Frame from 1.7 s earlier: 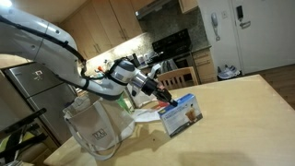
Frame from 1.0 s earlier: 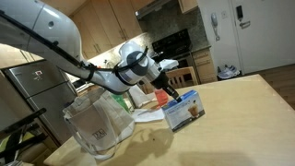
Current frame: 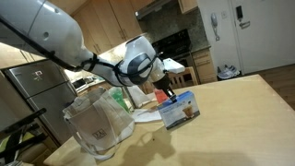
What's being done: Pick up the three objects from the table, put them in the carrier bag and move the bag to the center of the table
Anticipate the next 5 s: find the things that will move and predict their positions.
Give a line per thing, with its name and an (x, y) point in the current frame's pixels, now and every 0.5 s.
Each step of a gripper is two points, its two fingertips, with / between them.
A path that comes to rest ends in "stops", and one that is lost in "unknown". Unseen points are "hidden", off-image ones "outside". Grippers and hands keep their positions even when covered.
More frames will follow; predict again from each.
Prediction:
gripper: (175, 101)/(175, 101) (176, 86)/(176, 86) (169, 77)/(171, 76) (162, 86)/(166, 82) (161, 99)/(166, 99) (162, 98)/(166, 100) (167, 100)/(171, 101) (169, 97)/(174, 99) (167, 87)/(172, 87) (171, 97)/(176, 99) (173, 102)/(177, 106)

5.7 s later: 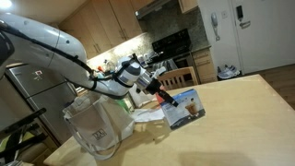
blue and white drink box: (183, 109) (175, 92) (161, 76) (144, 61) (133, 60) (123, 66) (114, 72) (101, 69) (90, 66) (89, 70) (77, 72)
gripper: (175, 104)/(177, 105) (170, 91)/(171, 91) (156, 68)/(156, 67) (140, 57)/(140, 55) (117, 58)/(118, 57) (115, 62)/(115, 60) (110, 72)/(111, 71) (98, 69)/(99, 68) (83, 64)/(84, 62) (84, 68)/(86, 67) (72, 71)/(74, 70)

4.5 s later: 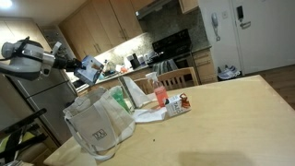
blue and white drink box: (88, 71) (76, 72) (65, 73) (59, 74) (57, 76) (50, 80) (46, 85) (45, 86) (50, 85) (53, 86) (53, 87)
gripper: (84, 69)/(85, 67) (71, 71)/(73, 70) (60, 71)/(61, 69) (53, 72)/(54, 70) (53, 74)/(54, 72) (43, 80)/(44, 78) (39, 85)/(38, 84) (39, 86)/(38, 85) (44, 85)/(43, 85) (47, 86)/(46, 87) (46, 86)/(45, 87)

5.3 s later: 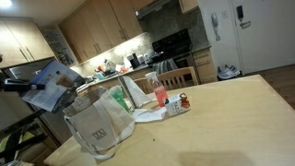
blue and white drink box: (53, 87) (53, 87) (53, 87) (54, 88) (58, 89) (66, 91) (71, 91) (66, 85) (68, 82) (76, 87) (80, 91)
gripper: (46, 86)/(45, 87) (46, 86)/(45, 87) (46, 86)/(45, 87) (47, 87)/(46, 88) (49, 87)/(49, 88) (60, 90)/(60, 92) (64, 89)/(64, 91) (55, 82)/(55, 83) (62, 82)/(62, 83) (73, 89)/(73, 90) (73, 90)/(74, 91)

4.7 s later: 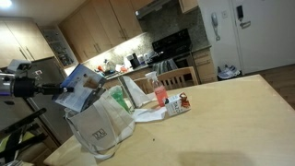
blue and white drink box: (79, 89) (80, 92) (85, 98) (90, 100) (91, 103) (92, 105) (93, 110) (94, 114) hidden hidden (94, 115)
gripper: (73, 89)/(73, 90) (73, 92)/(73, 93) (78, 99)/(77, 100) (84, 101)/(83, 102) (83, 99)/(83, 99) (86, 103)/(86, 104) (90, 110)/(91, 111) (88, 115)/(91, 118) (77, 108)/(80, 109) (59, 90)/(59, 85) (62, 70)/(60, 66)

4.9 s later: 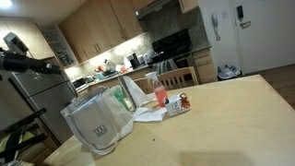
gripper: (60, 73)/(58, 68) (72, 59)/(71, 57) (70, 77)/(72, 75) (78, 64)/(80, 63) (90, 49)/(91, 52) (92, 50)/(92, 54) (110, 43)/(110, 52) (128, 45)/(129, 56) (138, 49)/(140, 60) (146, 55)/(148, 65) (148, 58)/(149, 68)

